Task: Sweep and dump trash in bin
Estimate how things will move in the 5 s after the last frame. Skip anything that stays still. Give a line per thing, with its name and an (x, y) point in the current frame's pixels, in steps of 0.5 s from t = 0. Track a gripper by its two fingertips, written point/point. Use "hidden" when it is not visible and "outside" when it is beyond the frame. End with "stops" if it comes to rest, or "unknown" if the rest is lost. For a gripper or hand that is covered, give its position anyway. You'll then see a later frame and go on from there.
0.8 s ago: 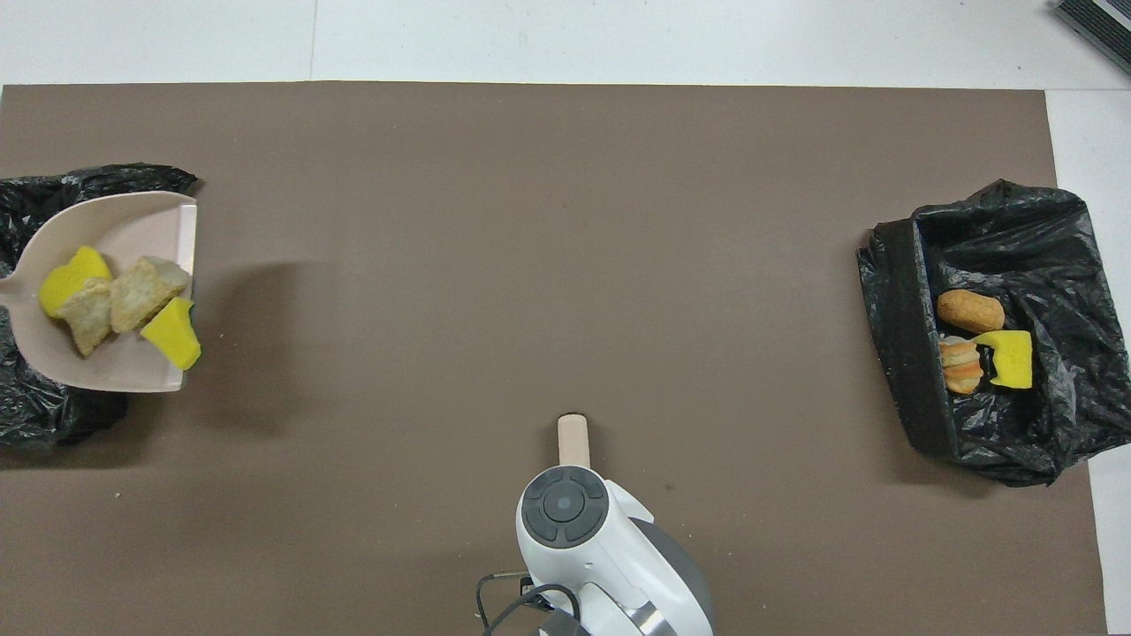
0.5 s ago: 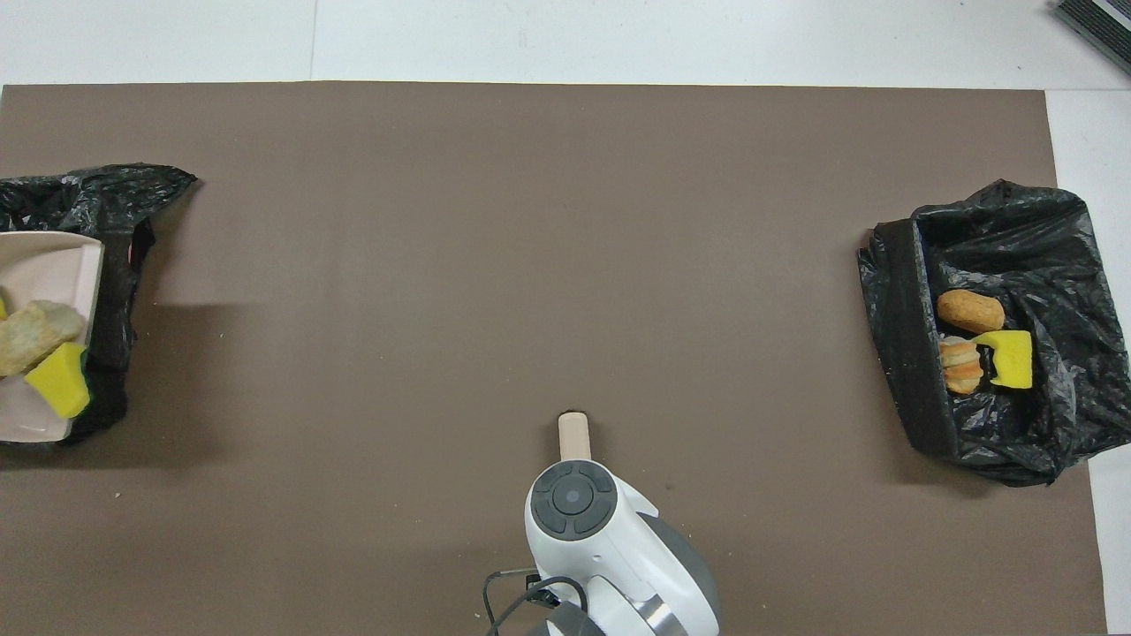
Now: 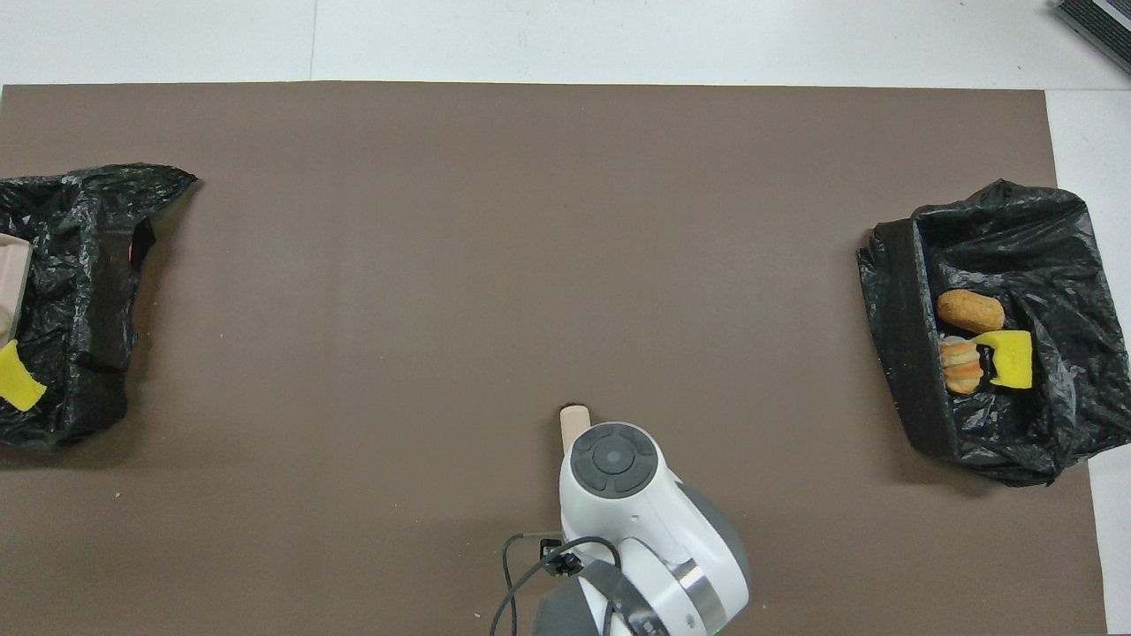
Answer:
beige dustpan: (5, 288) hidden hidden hidden hidden (110, 293) (195, 301) (322, 316) (423, 304) (499, 292) (540, 284)
yellow sponge piece: (16, 376) (39, 343) (44, 351) (46, 355) (46, 355) (46, 355) hidden hidden hidden (46, 355) (46, 355)
robot's left gripper: outside outside outside outside outside outside (68, 364)/(53, 340) (250, 401)/(228, 384) (385, 398)/(358, 390) (488, 380)/(463, 377) (546, 353)/(524, 352)
robot's right gripper: (622, 575)/(580, 575) (684, 470)/(614, 457) (800, 356)/(725, 340) (915, 309)/(821, 291) (970, 310)/(866, 291) (965, 337)/(865, 313) (1005, 327)/(900, 312) (1009, 328)/(903, 313) (1006, 330)/(902, 318) (1022, 328)/(919, 314) (1023, 328)/(920, 314)

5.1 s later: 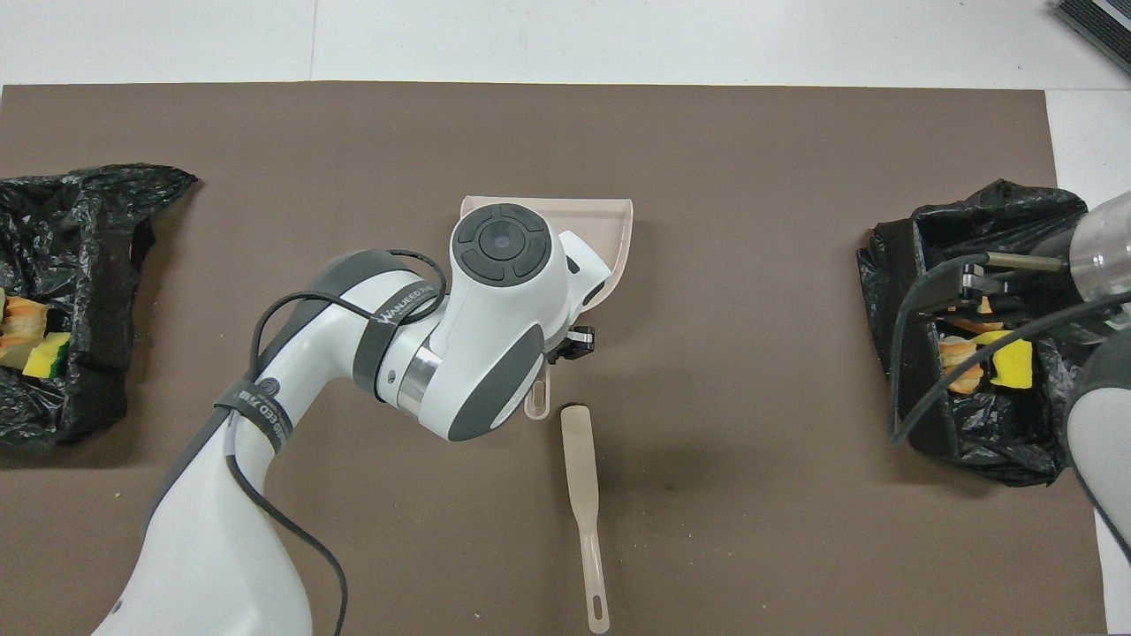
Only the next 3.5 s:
robot's left gripper: (552, 354)/(530, 354) (571, 353)/(549, 353) (578, 350)/(556, 351) (567, 306)/(500, 314) (454, 259)/(384, 267) (287, 246)/(211, 244) (171, 269)/(89, 262) (174, 281)/(84, 269)

